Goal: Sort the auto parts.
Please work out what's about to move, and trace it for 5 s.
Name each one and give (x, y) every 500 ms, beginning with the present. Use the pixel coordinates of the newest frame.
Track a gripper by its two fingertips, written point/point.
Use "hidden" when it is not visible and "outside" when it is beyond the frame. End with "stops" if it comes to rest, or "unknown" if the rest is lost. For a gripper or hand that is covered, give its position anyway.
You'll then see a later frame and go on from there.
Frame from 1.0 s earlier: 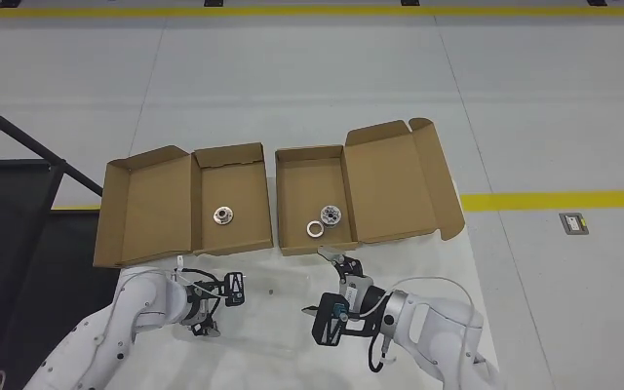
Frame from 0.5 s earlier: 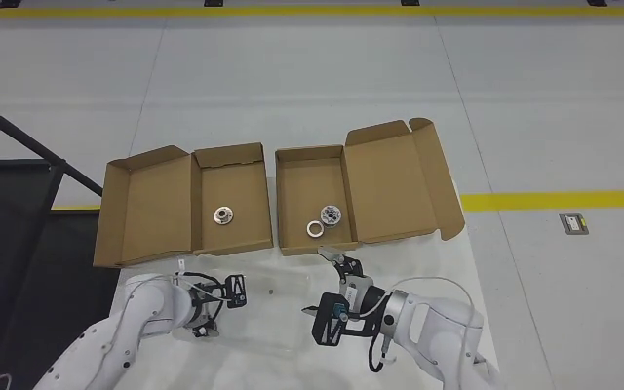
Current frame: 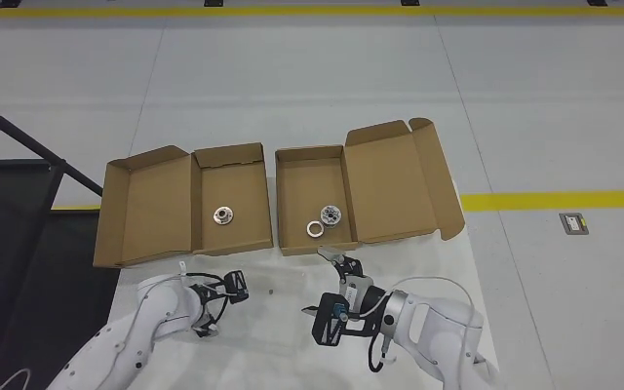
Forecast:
small metal pin: (215, 332) (216, 330) (219, 327) (220, 327) (220, 327) (220, 326) (219, 326) hidden hidden hidden (241, 227)
robot's left gripper: (205, 284)/(216, 339) (201, 285)/(215, 340) (201, 295)/(214, 338) (200, 303)/(213, 337) (202, 310)/(211, 337) (200, 314)/(209, 337) (207, 324)/(209, 330) (231, 318)/(232, 325) (253, 272)/(255, 279) (252, 262)/(254, 269) (238, 221)/(243, 225)
robot's right gripper: (304, 312)/(324, 242) (304, 312)/(324, 242) (304, 312)/(324, 242) (304, 312)/(324, 242) (304, 312)/(324, 242) (304, 312)/(324, 242) (304, 312)/(324, 242) (304, 312)/(324, 242) (304, 312)/(324, 242) (304, 312)/(324, 242) (326, 309)/(360, 243)

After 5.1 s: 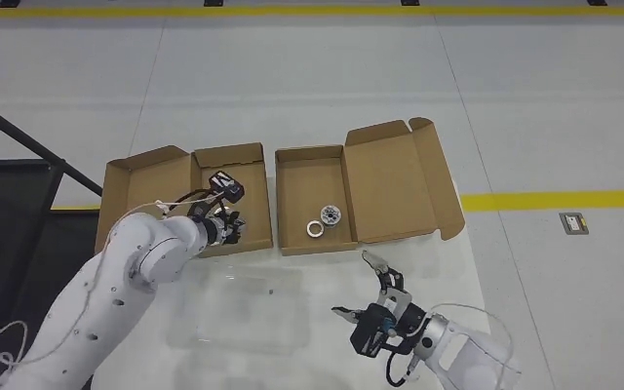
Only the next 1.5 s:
small metal pin: (241, 227) (242, 224) (243, 215) (248, 222)
robot's left gripper: (241, 221)/(246, 225) (240, 221)/(245, 224) (241, 209)/(245, 209) (232, 205)/(259, 206)

